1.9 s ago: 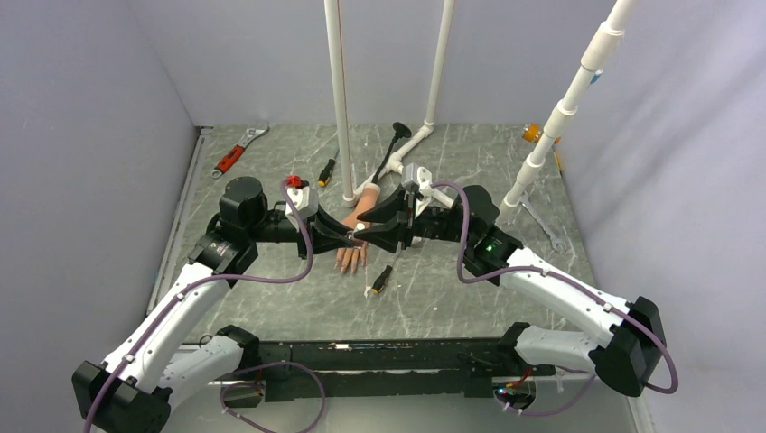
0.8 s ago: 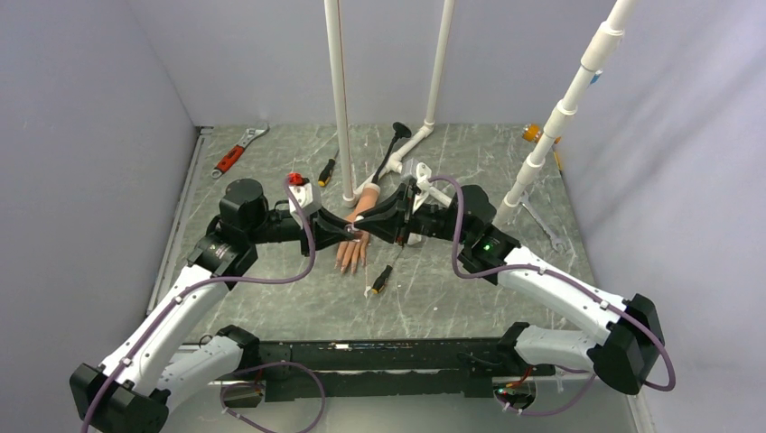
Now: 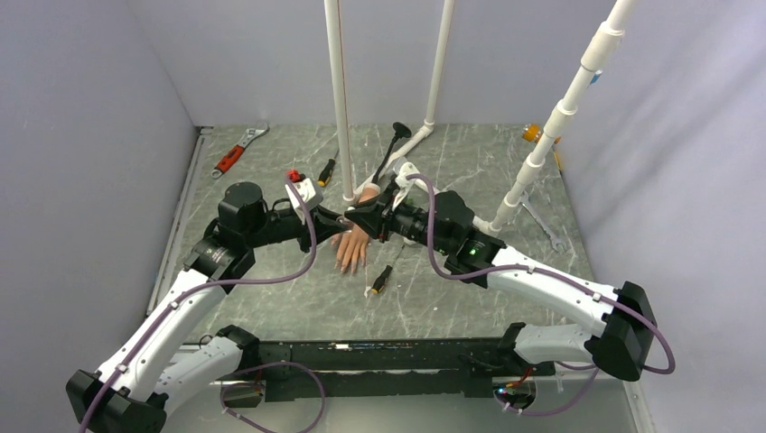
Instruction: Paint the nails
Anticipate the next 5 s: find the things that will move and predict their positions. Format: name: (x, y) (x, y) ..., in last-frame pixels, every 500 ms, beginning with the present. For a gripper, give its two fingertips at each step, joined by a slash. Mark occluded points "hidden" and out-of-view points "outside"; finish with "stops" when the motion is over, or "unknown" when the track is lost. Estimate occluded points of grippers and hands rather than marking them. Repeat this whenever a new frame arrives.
nail polish bottle with white cap: (346, 218) (341, 213) (337, 205) (347, 216) (357, 232) (359, 237) (356, 235) (351, 229) (345, 223) (340, 213) (339, 207)
robot's left gripper: (343, 221)/(345, 224) (340, 217)/(341, 220) (332, 206)/(334, 209) (344, 218)/(345, 222) (355, 240)/(355, 244) (356, 242)/(356, 246) (356, 241)/(356, 245) (353, 233)/(354, 237) (343, 225)/(345, 228) (339, 221)/(341, 224) (331, 208)/(333, 211)
robot's right gripper: (345, 213)/(348, 209) (343, 208)/(346, 205) (335, 223)/(355, 205) (360, 235)/(371, 205) (365, 245)/(370, 214) (358, 243)/(361, 220) (356, 232)/(356, 230) (354, 225)/(355, 222) (345, 216)/(347, 213) (342, 212)/(344, 210) (335, 235)/(355, 213)

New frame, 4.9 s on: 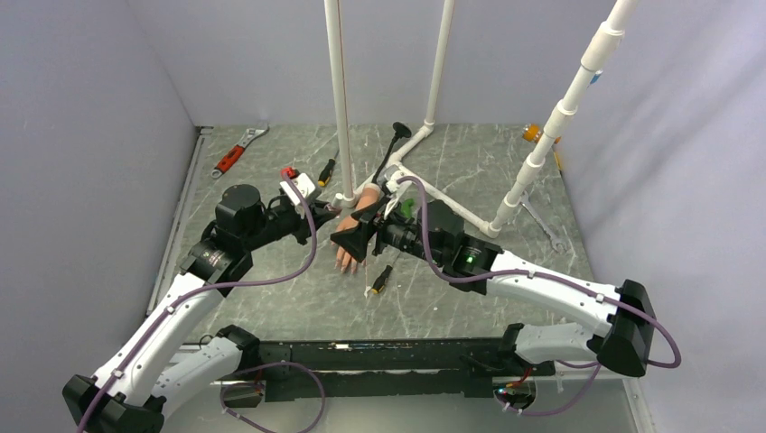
nail polish bottle with white cap: (336, 205) (348, 214) (351, 220) (353, 225) (355, 231) (356, 232) (355, 231) (350, 222) (340, 213) (342, 209) (352, 219)
robot's left gripper: (332, 209)/(334, 212) (342, 216)/(343, 219) (354, 236)/(354, 240) (354, 237)/(355, 241) (354, 237)/(354, 240) (354, 237)/(354, 240) (354, 237)/(354, 240) (345, 222)/(347, 226) (339, 216)/(341, 219) (333, 209)/(335, 211) (350, 228)/(351, 232)
robot's right gripper: (332, 234)/(351, 214) (361, 229)/(376, 206) (366, 245)/(371, 222) (360, 235)/(363, 220) (356, 231)/(357, 224) (353, 235)/(355, 225) (353, 231)/(354, 226) (346, 216)/(348, 212) (339, 208)/(343, 204) (346, 214)/(365, 192) (358, 233)/(365, 207)

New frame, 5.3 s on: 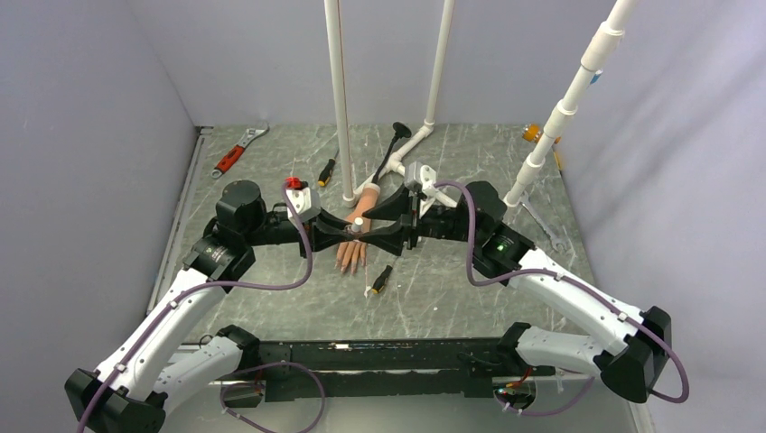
nail polish bottle with white cap: (356, 226) (355, 226) (354, 224) (348, 220) (341, 212) (340, 205) (346, 210) (357, 223) stops
robot's left gripper: (352, 231)/(353, 235) (353, 231)/(354, 235) (353, 232)/(354, 235) (348, 222)/(350, 225) (339, 213)/(341, 216) (336, 209)/(339, 212) (337, 210)/(339, 213) (354, 230)/(355, 233) (356, 235)/(356, 238) stops
robot's right gripper: (359, 235)/(362, 214) (354, 232)/(355, 220) (353, 226)/(354, 221) (348, 217)/(351, 212) (338, 206)/(342, 202) (335, 212)/(347, 199) (348, 214)/(367, 194) (366, 229)/(373, 206) (359, 234)/(364, 214) (356, 231)/(358, 220) (356, 229)/(357, 223)

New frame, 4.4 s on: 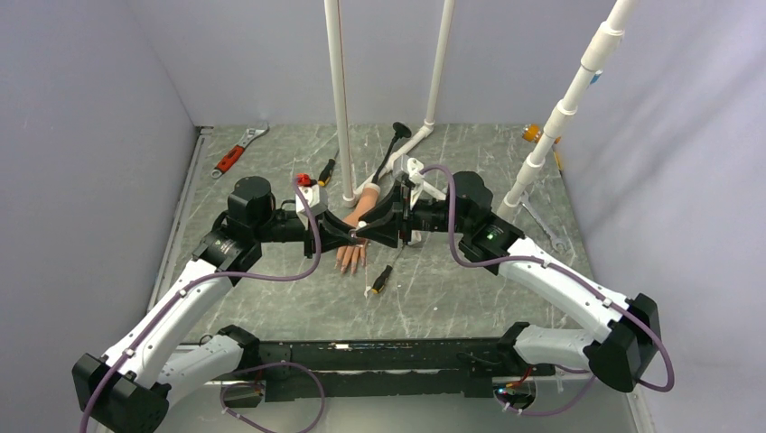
nail polish bottle with white cap: (357, 231) (354, 227) (351, 223) (349, 217) (350, 213) (354, 220) (357, 229) (358, 233) (358, 235) (356, 237) (361, 231)
robot's left gripper: (356, 236)/(357, 239) (357, 237)/(357, 240) (350, 226)/(351, 229) (347, 222)/(349, 225) (344, 218)/(346, 221) (351, 226)/(352, 229) (354, 234)/(355, 238) (355, 238)/(356, 242) (355, 241)/(355, 245) (353, 230)/(355, 247) (345, 211)/(355, 244)
robot's right gripper: (356, 231)/(359, 219) (356, 229)/(357, 224) (349, 217)/(351, 213) (348, 212)/(352, 208) (351, 226)/(367, 206) (365, 256)/(370, 230) (363, 256)/(367, 232) (359, 245)/(362, 230) (359, 246)/(360, 239) stops

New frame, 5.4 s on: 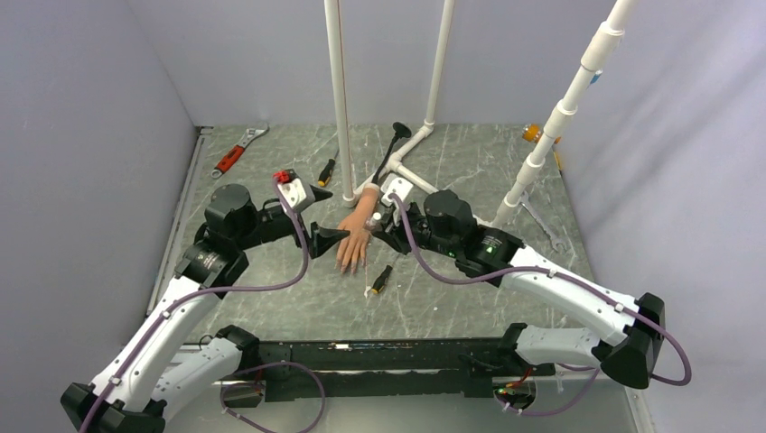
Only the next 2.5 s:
nail polish bottle with white cap: (373, 221) (413, 239) hidden hidden hidden hidden
robot's right gripper: (375, 229)/(378, 224) (417, 245)/(422, 243) (435, 265)/(441, 264) (433, 268)/(439, 268) (428, 269)/(443, 269) (418, 258)/(451, 255)

